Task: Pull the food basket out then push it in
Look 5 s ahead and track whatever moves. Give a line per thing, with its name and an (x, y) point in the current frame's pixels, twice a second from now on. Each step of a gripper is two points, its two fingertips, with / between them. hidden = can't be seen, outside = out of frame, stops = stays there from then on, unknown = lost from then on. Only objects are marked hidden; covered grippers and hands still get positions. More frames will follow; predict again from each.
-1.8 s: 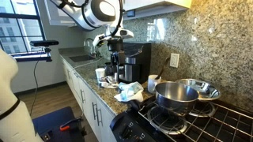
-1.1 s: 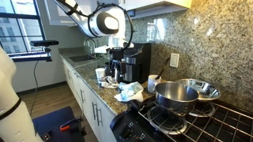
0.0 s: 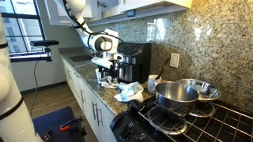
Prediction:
gripper: (112, 82)/(103, 78) (113, 77)/(104, 74) (117, 76)/(109, 72) (120, 75)/(112, 72) (121, 76)/(112, 72) (121, 76)/(113, 73) (120, 77)/(114, 75) (120, 77)/(116, 76) (121, 78)/(117, 76) (120, 80)/(116, 78) (117, 82)/(114, 80)

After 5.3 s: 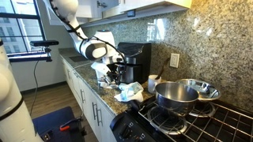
gripper: (117, 83)/(113, 81) (117, 84)/(109, 79) (116, 86)/(107, 82) (116, 88)/(107, 83) (121, 89)/(112, 85) (126, 85)/(117, 83) (126, 83)/(117, 82) (126, 82)/(117, 81) (126, 79)/(117, 78) (122, 78)/(118, 77) (122, 78)/(118, 77)

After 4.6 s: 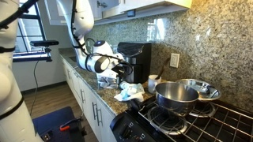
black air fryer food basket: (132, 73) (132, 73) (132, 73) (132, 73) (131, 74) (131, 74) (130, 74) (128, 75) (127, 76) (126, 76) (125, 77)
crumpled white and gray wrapper: (109, 83) (109, 83) (109, 83) (109, 83) (108, 83) (108, 83) (108, 83) (106, 84) (105, 85) (103, 86) (102, 87)
gripper: (122, 78)/(118, 77) (122, 78)/(118, 77) (122, 78)/(118, 77) (122, 78)/(117, 77) (121, 78)/(117, 78) (120, 79)/(116, 78) (119, 80)/(115, 79) (119, 81)/(114, 80) (118, 82)/(113, 81) (117, 83)/(112, 82) (116, 84)/(112, 83)

